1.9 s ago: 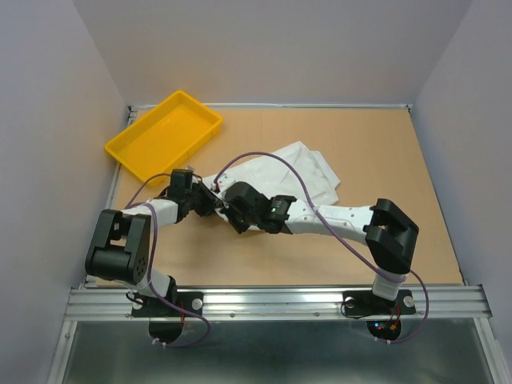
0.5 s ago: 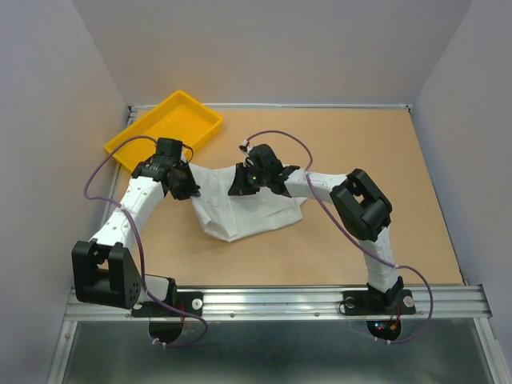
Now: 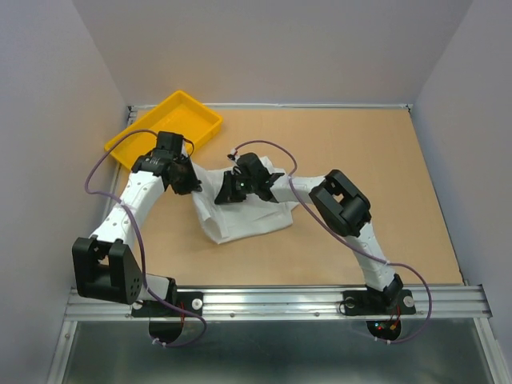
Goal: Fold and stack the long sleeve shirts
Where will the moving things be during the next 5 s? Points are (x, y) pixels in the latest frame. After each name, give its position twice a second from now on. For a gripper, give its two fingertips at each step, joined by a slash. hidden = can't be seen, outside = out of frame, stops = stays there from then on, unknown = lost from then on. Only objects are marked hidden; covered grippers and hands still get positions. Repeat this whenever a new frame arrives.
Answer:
white long sleeve shirt: (245, 201) (248, 203) (250, 202) (252, 201) (254, 201) (256, 200) (258, 199) stops
robot's left gripper: (198, 190)/(201, 189) (220, 191)/(222, 190) (224, 194)/(227, 193) (234, 193)/(236, 193) (243, 193)/(245, 193) (249, 186)/(251, 186) (258, 195)/(260, 194) (258, 191)/(260, 191) (252, 187)/(272, 184) (242, 178)/(263, 176) (213, 186)/(233, 181)
robot's right gripper: (215, 203)/(216, 203) (211, 204)/(217, 204) (255, 184)/(261, 185) (267, 208)/(270, 208) (266, 209)/(269, 210) (266, 209)/(269, 210) (266, 209)/(270, 210) (264, 209)/(271, 210) (278, 189)/(292, 191) (271, 189)/(285, 191) (259, 174)/(272, 177)

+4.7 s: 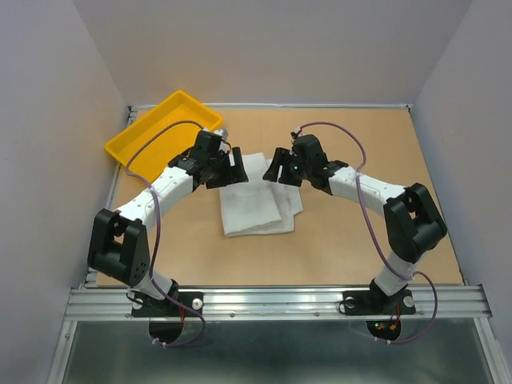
white long sleeve shirt: (258, 197) (262, 197) (266, 198) (270, 199) (272, 202) (274, 202) (276, 201) (277, 199) (278, 197) (279, 196) (281, 194)
robot's left gripper: (227, 184)/(248, 179) (209, 190)/(229, 184) (207, 190)/(226, 184) (213, 189)/(229, 183) (223, 177)/(238, 171) (227, 182)/(240, 176) (227, 181)/(241, 174) (225, 182)/(239, 176) (239, 164)/(250, 161) (254, 149)/(255, 149) (262, 163)/(263, 163)
robot's right gripper: (263, 178)/(277, 181) (261, 176)/(267, 178) (270, 173)/(270, 173) (281, 188)/(281, 188) (283, 188)/(283, 188) (286, 189)/(286, 189) (288, 184)/(288, 184) (292, 186)/(292, 186) (291, 179)/(291, 179) stops

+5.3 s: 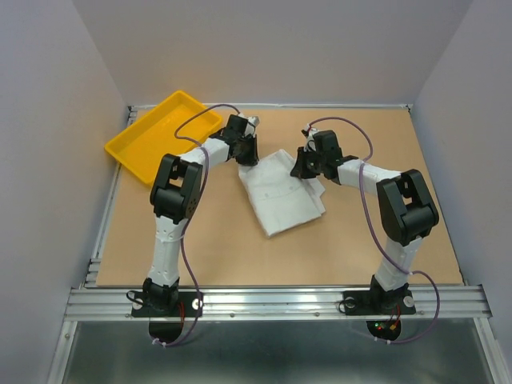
white long sleeve shirt: (282, 193) (282, 190) (284, 185) (285, 181) (285, 181) (284, 182) (284, 186) (284, 189) (284, 189) (285, 190) (290, 195)
robot's left gripper: (258, 163)/(258, 163) (250, 163)/(252, 163) (237, 155)/(241, 154) (235, 170)/(240, 169) (234, 148)/(252, 145) (243, 164)/(258, 160) (242, 198)/(257, 193) (222, 188)/(236, 183) (226, 176)/(236, 171) (241, 180)/(241, 180) (261, 212)/(261, 212)
robot's right gripper: (292, 173)/(292, 173) (292, 171)/(293, 171) (292, 163)/(292, 163) (290, 153)/(300, 149) (317, 153)/(333, 156) (317, 185)/(329, 196) (305, 173)/(318, 183) (307, 161)/(323, 165) (286, 174)/(304, 173) (278, 186)/(297, 183) (278, 190)/(296, 187)

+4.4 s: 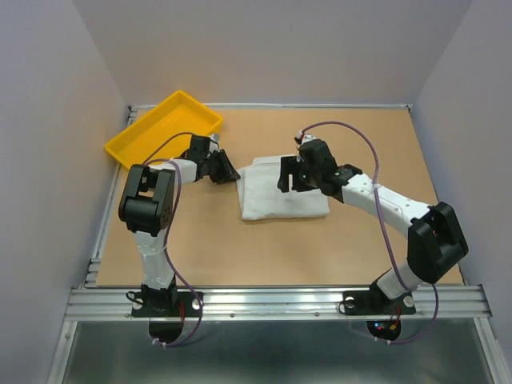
white long sleeve shirt: (284, 189) (289, 194) (294, 199) (298, 204) stops
robot's left gripper: (236, 179)/(240, 177) (259, 205)/(259, 205) (244, 209)/(250, 206) (248, 207)/(254, 204) (252, 208)/(256, 205) (252, 207)/(255, 206) (253, 207)/(255, 207) (254, 207)/(254, 207) (254, 207)/(254, 207) (252, 208)/(253, 207) (224, 202)/(241, 193)
robot's right gripper: (279, 184)/(298, 182) (279, 188)/(297, 185) (263, 199)/(281, 192) (256, 198)/(272, 193) (262, 199)/(273, 197) (260, 196)/(268, 195) (266, 198)/(266, 198) (264, 197)/(264, 197) (257, 205)/(257, 205) (253, 207)/(257, 205) (262, 180)/(282, 176)

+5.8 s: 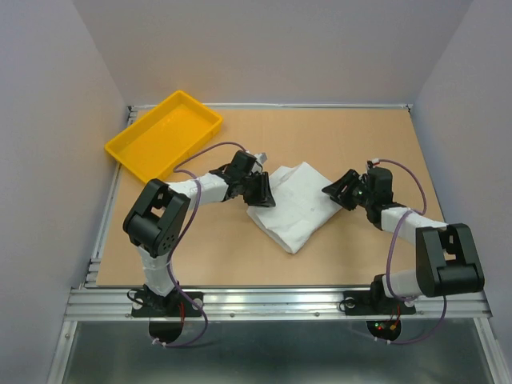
white long sleeve shirt: (295, 206) (289, 203) (284, 201) (280, 200) stops
robot's left gripper: (269, 205)/(275, 204) (253, 209)/(258, 207) (243, 195)/(252, 194) (247, 207)/(251, 206) (245, 212)/(247, 211) (242, 200)/(246, 199) (248, 214)/(251, 213) (235, 220)/(238, 218) (229, 178)/(247, 173) (278, 176)/(287, 174) (270, 179)/(278, 176)
robot's right gripper: (321, 189)/(328, 196) (321, 189)/(326, 195) (311, 164)/(317, 168) (266, 209)/(272, 212) (278, 240)/(284, 242) (282, 226)/(288, 228) (275, 231)/(281, 232) (280, 237)/(286, 238) (297, 187)/(304, 190) (307, 169)/(312, 174) (311, 180)/(315, 185)

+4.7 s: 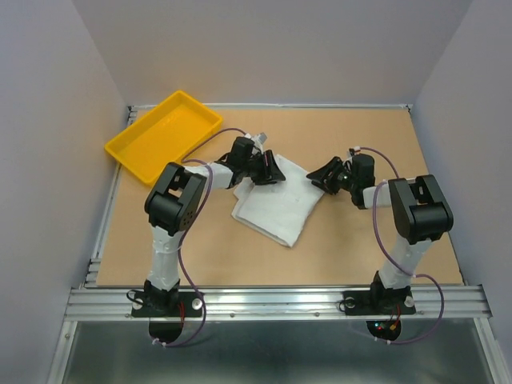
white long sleeve shirt: (278, 200) (278, 200) (278, 200) (278, 200) (277, 202) (276, 203) (276, 203) (274, 204) (264, 203) stops
robot's left gripper: (275, 180)/(284, 178) (266, 177)/(275, 174) (280, 157)/(289, 153) (277, 167)/(286, 163) (266, 181)/(276, 179) (251, 201)/(262, 198) (232, 215)/(241, 213) (230, 192)/(237, 191) (212, 153)/(227, 151) (235, 184)/(256, 191) (273, 209)/(290, 225)
robot's right gripper: (307, 175)/(311, 180) (312, 178)/(316, 183) (309, 158)/(312, 163) (311, 169)/(315, 173) (290, 174)/(294, 177) (296, 204)/(301, 207) (288, 207)/(296, 206) (262, 238)/(270, 233) (261, 192)/(274, 189) (300, 193)/(314, 198) (297, 198)/(301, 200)

